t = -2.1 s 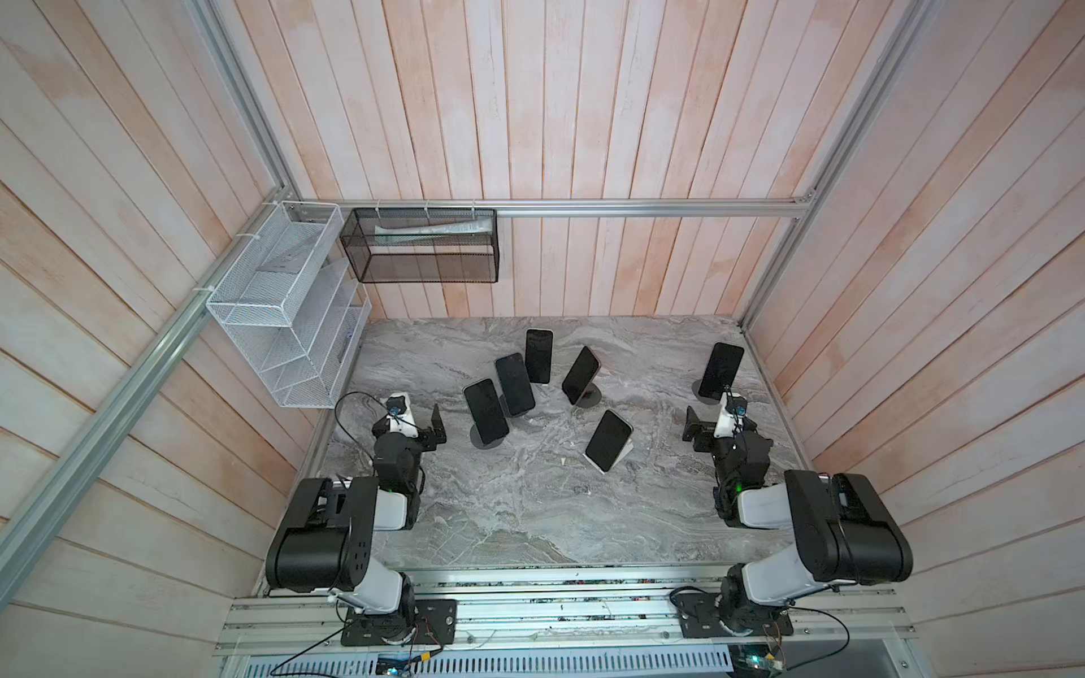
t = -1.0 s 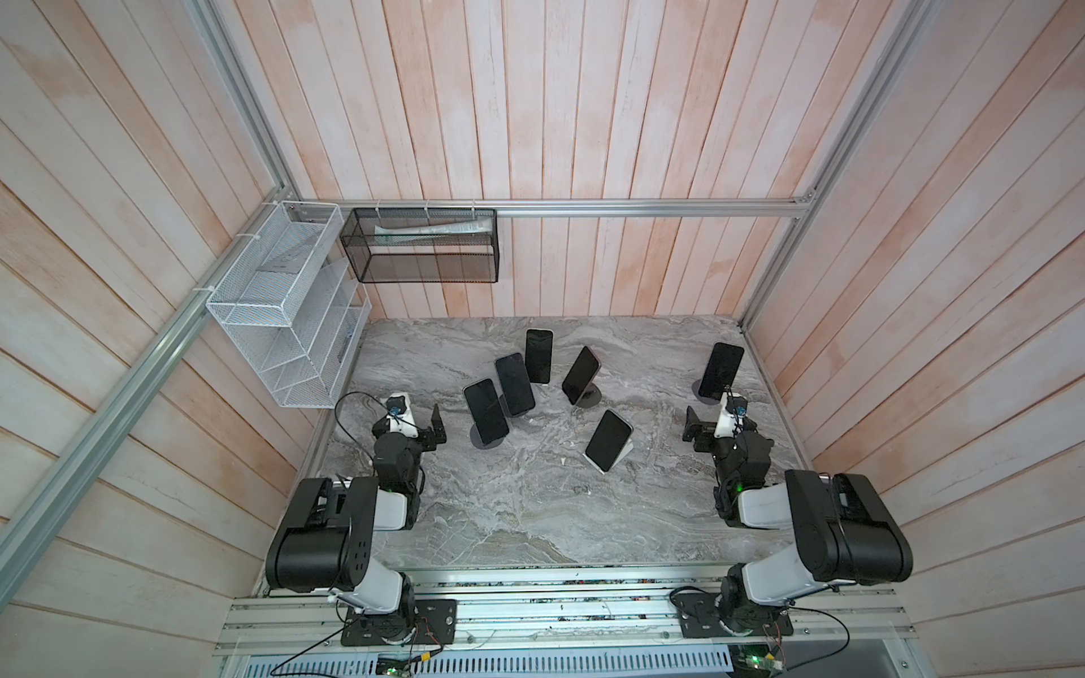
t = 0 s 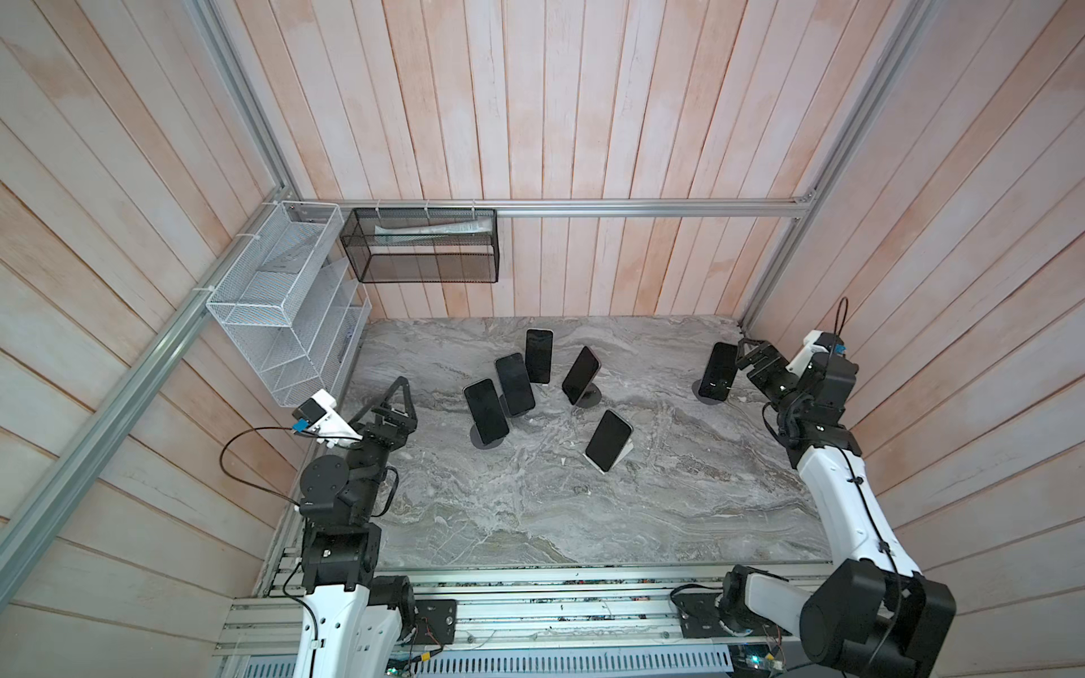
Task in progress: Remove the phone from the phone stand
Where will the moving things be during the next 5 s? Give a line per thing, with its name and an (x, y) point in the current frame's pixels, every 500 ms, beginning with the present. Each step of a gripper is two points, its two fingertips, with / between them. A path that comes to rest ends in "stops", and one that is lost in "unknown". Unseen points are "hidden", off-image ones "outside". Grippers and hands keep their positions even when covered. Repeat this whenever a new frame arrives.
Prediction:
left gripper: (402, 378)/(407, 383) (442, 388)/(446, 393) (445, 392)/(447, 397) (470, 397)/(471, 403) (482, 401)/(484, 408) (483, 405)/(484, 412) stops
right gripper: (737, 361)/(743, 339) (754, 408)/(759, 393) (742, 390)/(751, 373) (737, 362)/(747, 342) (728, 346)/(738, 326) (715, 341)/(724, 321) (706, 338)/(714, 318) (707, 341)/(715, 320) (702, 349)/(710, 329) stops

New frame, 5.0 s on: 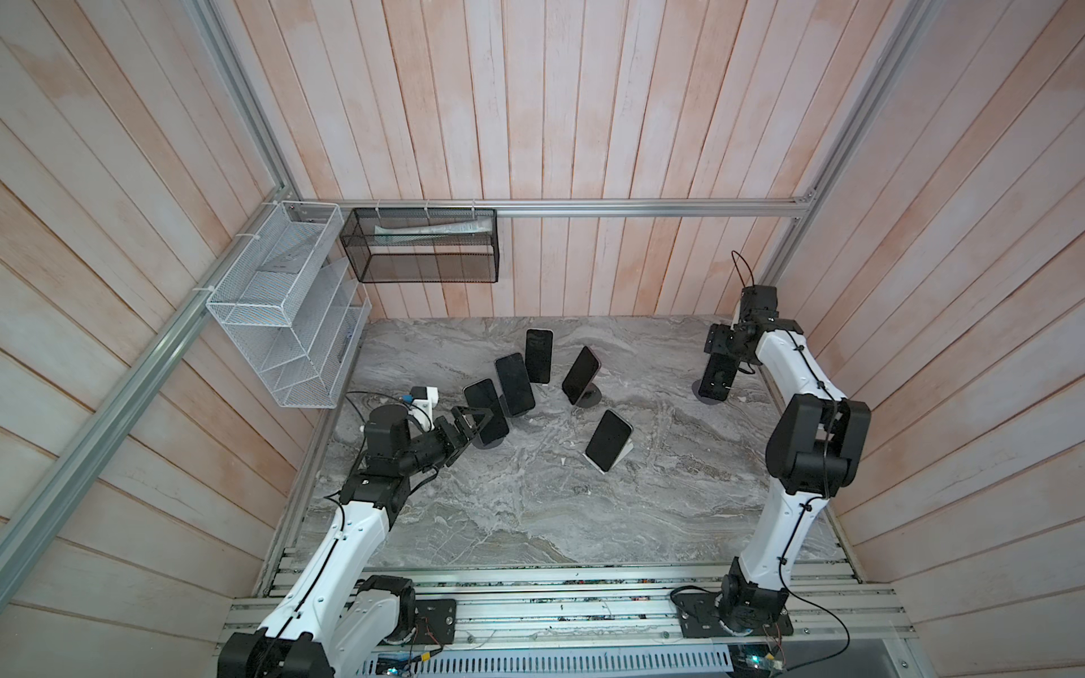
black smartphone: (721, 371) (722, 371) (725, 372) (729, 375) (717, 398) (706, 429) (698, 447) (693, 455) (691, 458) (688, 463) (680, 471)
left gripper: (490, 408)/(492, 414) (489, 405)/(491, 411) (489, 402)/(490, 409) (490, 403)/(492, 410) (492, 412)/(493, 419) (490, 433)/(492, 438) (482, 455)/(484, 460) (479, 456)/(481, 461) (474, 454)/(476, 459) (463, 453)/(466, 458) (464, 446)/(468, 451)
right gripper: (705, 353)/(712, 334) (708, 354)/(714, 337) (711, 357)/(717, 340) (715, 363)/(722, 344) (702, 385)/(707, 366) (691, 417)/(694, 396) (680, 436)/(682, 414) (676, 443)/(678, 421) (674, 446)/(676, 424) (670, 447)/(671, 427) (661, 451)/(659, 431)

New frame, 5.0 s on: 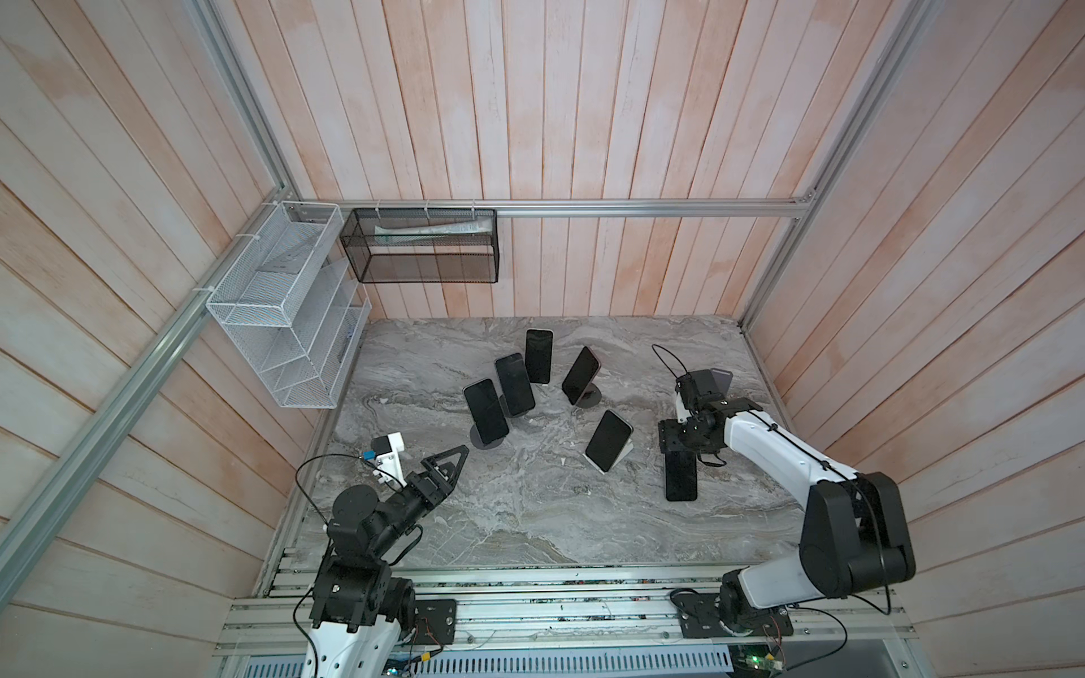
gray round-base phone stand: (712, 386) (712, 386) (712, 386) (712, 386) (712, 386) (712, 386) (712, 386) (711, 386) (701, 381) (661, 367) (636, 353)
left gripper: (464, 446)/(468, 451) (477, 446)/(479, 451) (485, 447)/(487, 452) (487, 449)/(488, 454) (487, 450)/(488, 455) (488, 450)/(490, 455) (493, 434)/(495, 439) (502, 418)/(504, 424) (501, 417)/(505, 423) (499, 417)/(501, 422) (495, 427)/(497, 432)
right gripper: (661, 451)/(659, 431) (656, 456)/(655, 435) (652, 458)/(652, 435) (649, 458)/(648, 433) (645, 459)/(644, 432) (651, 427)/(652, 400) (695, 370)/(703, 346) (696, 370)/(703, 350) (693, 371)/(697, 356) (652, 359)/(655, 342) (639, 350)/(641, 331)

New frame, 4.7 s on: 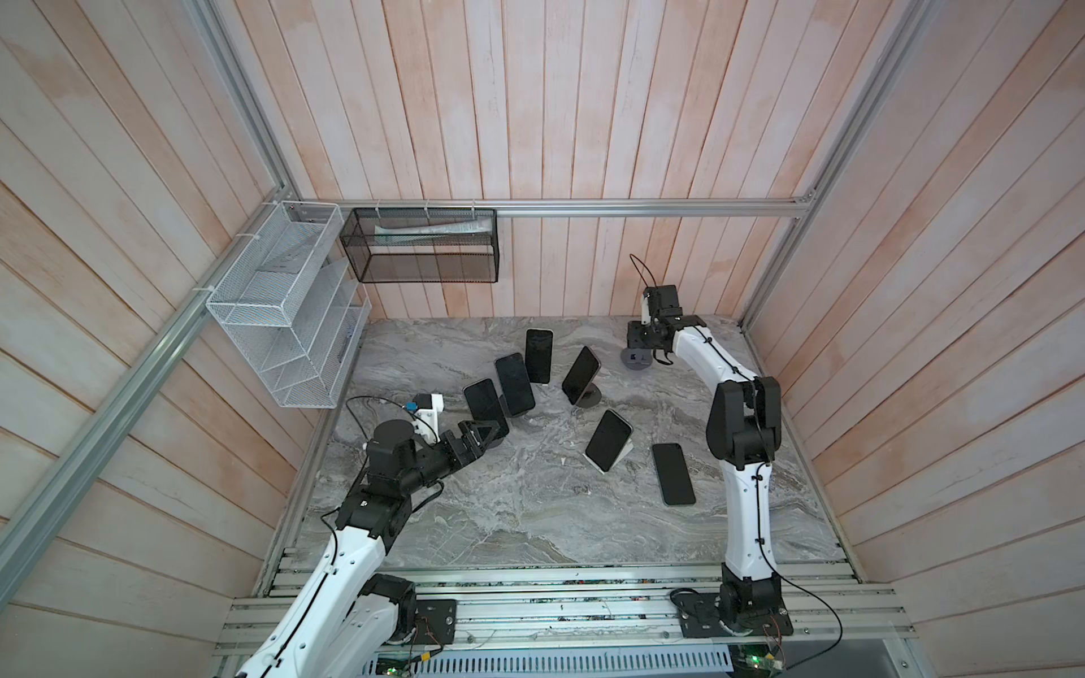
left gripper: (497, 422)/(498, 427) (494, 432)/(495, 437) (492, 451)/(493, 456) (493, 466)/(494, 471) stops
right gripper: (627, 346)/(629, 329) (648, 353)/(652, 333) (654, 410)/(657, 396) (640, 459)/(641, 451) (632, 455)/(634, 449) (626, 439)/(630, 429) (622, 430)/(627, 417) (625, 425)/(629, 416) (623, 440)/(626, 433) (627, 441)/(630, 434) (636, 432)/(639, 424)

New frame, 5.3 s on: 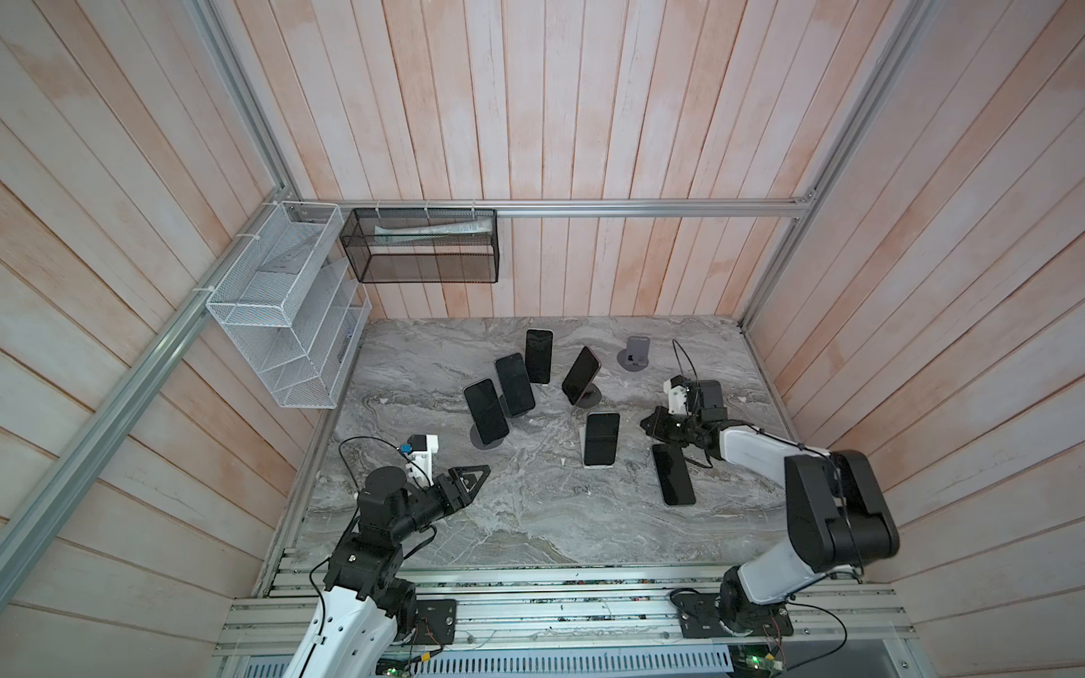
black smartphone: (600, 439) (600, 439) (600, 439) (600, 439) (600, 439) (600, 439) (601, 435) (602, 430) (620, 429) (649, 436) (654, 470)
left gripper: (488, 464)/(490, 470) (487, 470)/(488, 475) (487, 468)/(488, 473) (483, 468)/(485, 473) (484, 474)/(486, 479) (487, 480)/(488, 485) (484, 477)/(485, 482) (481, 474)/(482, 479) (473, 469)/(475, 474) (464, 475)/(468, 480) (467, 476)/(468, 483)
right gripper: (641, 427)/(644, 419) (697, 407)/(700, 383) (661, 424)/(665, 400) (595, 434)/(598, 405) (584, 435)/(587, 409) (576, 439)/(578, 415) (581, 435)/(583, 413) (587, 432)/(588, 411) (605, 429)/(606, 408) (636, 436)/(637, 414) (639, 463)/(639, 441)

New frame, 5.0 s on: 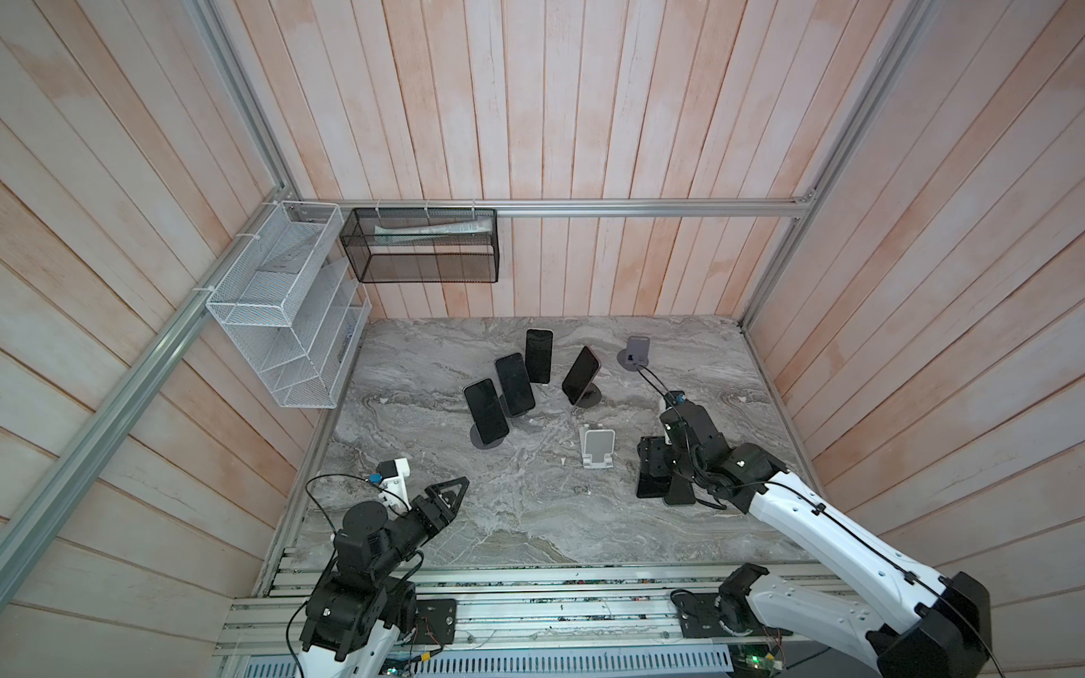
black smartphone: (654, 470) (646, 474) (642, 476) (639, 479) (636, 482) (638, 486) (638, 481) stops
right gripper: (639, 463)/(639, 441) (633, 465)/(633, 445) (629, 466)/(629, 446) (623, 466)/(623, 444) (617, 467)/(617, 445) (615, 471)/(615, 449) (614, 470)/(614, 448) (611, 467)/(611, 442) (612, 471)/(612, 442) (599, 463)/(598, 435) (584, 454)/(583, 427)

